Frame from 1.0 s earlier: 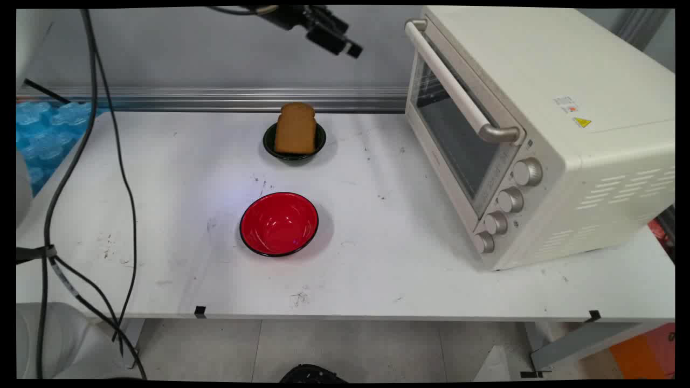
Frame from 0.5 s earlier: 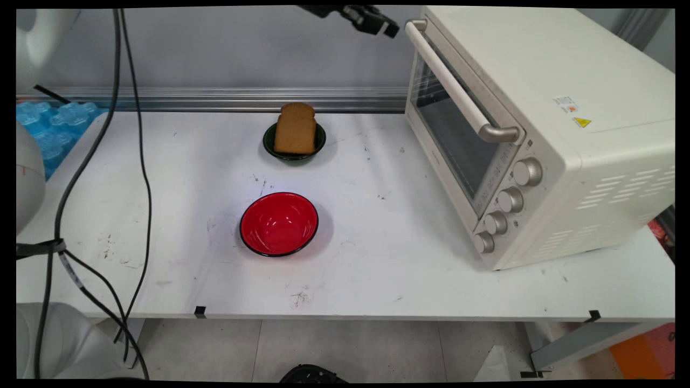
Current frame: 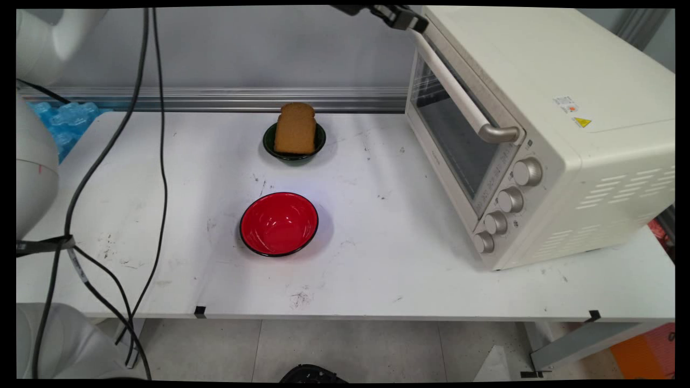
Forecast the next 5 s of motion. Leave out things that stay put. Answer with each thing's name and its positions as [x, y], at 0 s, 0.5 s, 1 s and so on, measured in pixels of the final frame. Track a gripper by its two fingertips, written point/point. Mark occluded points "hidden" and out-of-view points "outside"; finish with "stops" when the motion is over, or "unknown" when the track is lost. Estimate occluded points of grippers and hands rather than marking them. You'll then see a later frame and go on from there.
oven door with glass window and handle: [456, 121] [456, 121] [456, 121] [455, 121] [449, 122] [440, 125] [430, 129] [421, 132] [412, 137] [405, 143] [399, 150]
robot gripper: [424, 26]/[408, 12] [447, 37]/[431, 22] [456, 51]/[440, 36] [454, 63]/[440, 47] [447, 74]/[436, 59] [433, 85]/[422, 71] [414, 96]/[404, 84] [395, 108]/[386, 96] [383, 120]/[374, 108] [375, 132]/[366, 120] [364, 143]/[357, 131]

